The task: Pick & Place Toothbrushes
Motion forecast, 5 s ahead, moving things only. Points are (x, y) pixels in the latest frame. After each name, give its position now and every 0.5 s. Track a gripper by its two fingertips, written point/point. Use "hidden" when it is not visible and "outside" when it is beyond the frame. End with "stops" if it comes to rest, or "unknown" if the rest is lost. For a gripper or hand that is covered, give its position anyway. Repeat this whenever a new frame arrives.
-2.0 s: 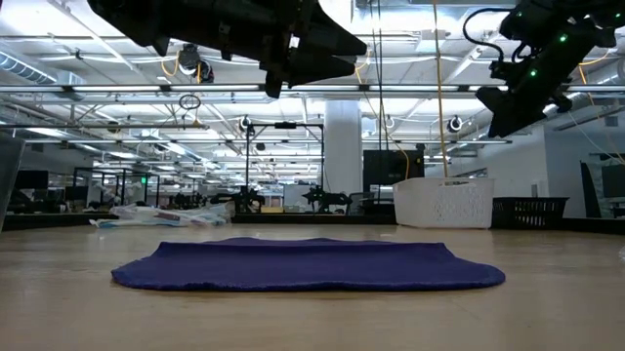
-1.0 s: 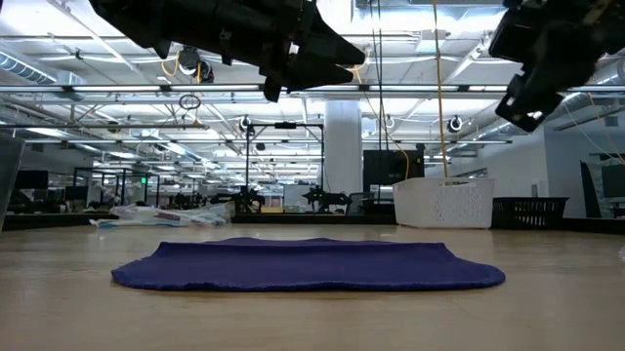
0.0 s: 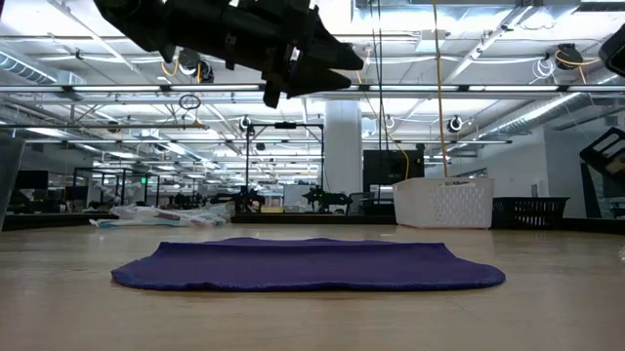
orange wrapped toothbrush: hidden hidden hidden hidden hidden hidden (549, 103) (514, 83) (475, 61) (457, 54) (457, 52)
orange wrapped toothbrush: hidden hidden hidden hidden hidden hidden hidden (617, 115) (600, 142) (588, 234) (588, 234)
robot's left gripper: (351, 82)/(362, 64) (351, 82)/(362, 64) (351, 82)/(362, 64) (351, 82)/(362, 64) (351, 82)/(362, 64) (351, 82)/(362, 64) (351, 82)/(362, 64) (352, 77)/(363, 59) (360, 38)/(369, 15) (395, 39)/(406, 15) (435, 26)/(449, 2)
robot's right gripper: outside outside outside outside outside outside (522, 80)/(522, 80) (437, 36)/(437, 36) (415, 4)/(415, 4) outside outside

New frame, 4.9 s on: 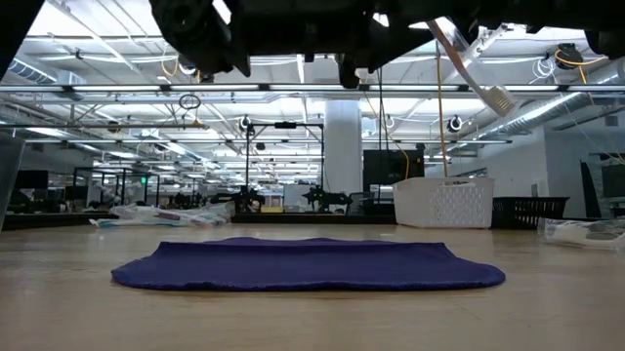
orange wrapped toothbrush: (455, 53) (465, 51) (434, 60) (403, 70) (355, 72) (233, 48) (132, 37) hidden hidden hidden hidden
robot's left gripper: (434, 28)/(449, 3) (444, 23)/(445, 21) (445, 25)/(445, 24) (441, 45)/(441, 44) (353, 46)/(353, 46) (247, 30)/(247, 29) (147, 14)/(147, 13) outside outside outside outside
robot's right gripper: outside outside (407, 0)/(407, 0) (407, 4)/(407, 4) (407, 5)/(407, 5) (406, 9)/(406, 10) (406, 12)/(406, 12) (406, 18)/(406, 18) (406, 28)/(406, 28) stops

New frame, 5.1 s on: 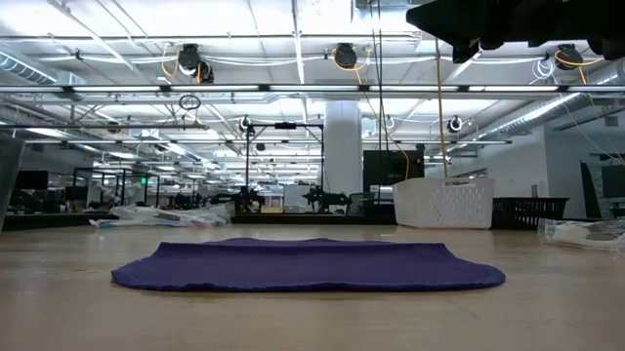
robot's left gripper: outside outside outside outside outside (29, 116)/(26, 117) (118, 134)/(119, 137) (139, 169)/(141, 172) (142, 198)/(145, 201) (134, 213)/(138, 216) (135, 225)/(139, 227)

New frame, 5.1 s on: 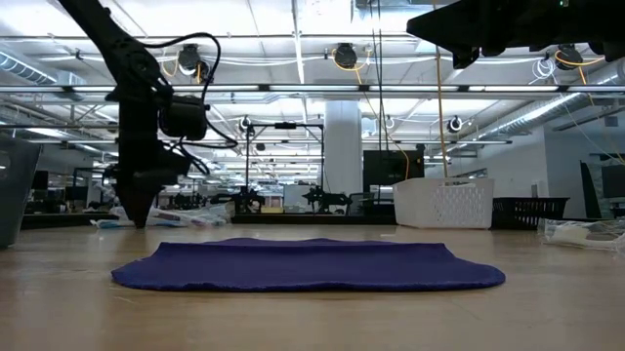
blue wrapped toothbrush: (140, 223) (152, 221) (178, 212) (229, 176) (281, 121) (328, 54) (343, 27) (359, 27) (390, 40) (413, 49) (411, 42)
robot's left gripper: (135, 228)/(140, 230) (136, 231)/(137, 231) (170, 216)/(170, 216) (217, 182)/(217, 182) (269, 132)/(269, 132) (324, 58)/(324, 58) (342, 21)/(342, 20) (361, 37)/(361, 37) (391, 50)/(391, 49) (411, 59)/(412, 58) (412, 48)/(412, 48)
robot's right gripper: (406, 40)/(406, 41) (406, 41)/(406, 41) (406, 41)/(406, 41) (406, 41)/(406, 41) (402, 48)/(402, 48) (399, 52)/(399, 52) (398, 22)/(398, 23) (399, 7)/(396, 23) outside/(397, 19) stops

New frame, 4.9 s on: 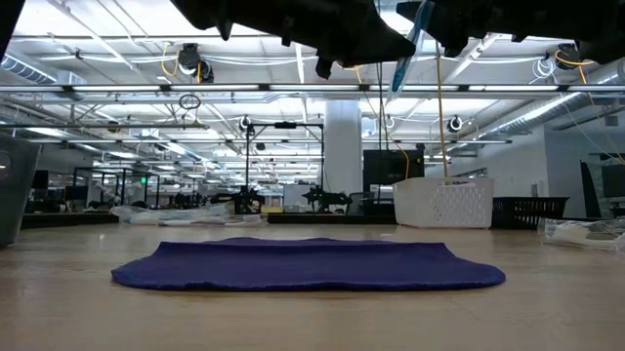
blue wrapped toothbrush: (411, 42) (412, 41) (412, 41) (412, 46) (416, 66) (423, 93) (429, 121) (430, 143) (428, 162) (426, 181) hidden
robot's left gripper: (412, 49)/(412, 49) (411, 48)/(412, 47) (411, 49)/(413, 46) (409, 51)/(414, 46) (403, 56)/(418, 43) (403, 64)/(418, 47) (405, 60)/(420, 42) (405, 61)/(420, 42) (404, 64)/(419, 46) stops
robot's right gripper: outside/(396, 21) outside/(396, 21) (398, 13)/(398, 15) (397, 17)/(397, 18) (404, 37)/(404, 37) (413, 71)/(414, 71) (421, 110)/(421, 110) (419, 148)/(420, 148) (418, 163)/(418, 163) (416, 161)/(424, 164) (417, 159)/(430, 163)

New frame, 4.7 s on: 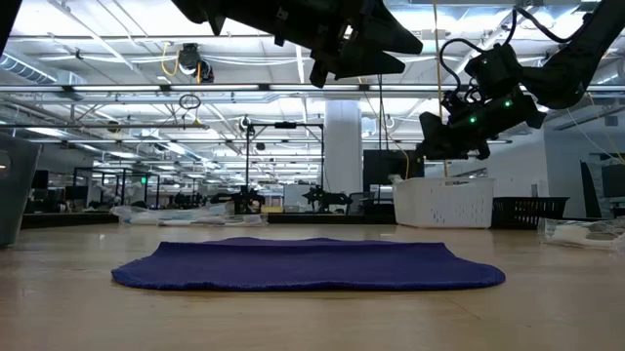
orange wrapped toothbrush: (588, 234) (588, 234) (588, 234) (588, 234) (588, 234) (588, 234) (587, 234) (585, 233) (572, 216) (552, 189) (519, 147)
robot's left gripper: (404, 65)/(419, 47) (403, 68)/(418, 50) (402, 71)/(417, 54) (398, 82)/(413, 66) (398, 82)/(412, 67) (398, 81)/(412, 67) (398, 81)/(412, 67) (397, 84)/(411, 71) (396, 85)/(410, 72) (397, 85)/(410, 72) (399, 78)/(414, 63)
robot's right gripper: (418, 160)/(429, 163) (411, 151)/(422, 157) (408, 127)/(408, 144) (465, 124)/(456, 153) (570, 157)/(559, 191) outside outside outside outside (622, 241)/(622, 241) (500, 157)/(500, 157)

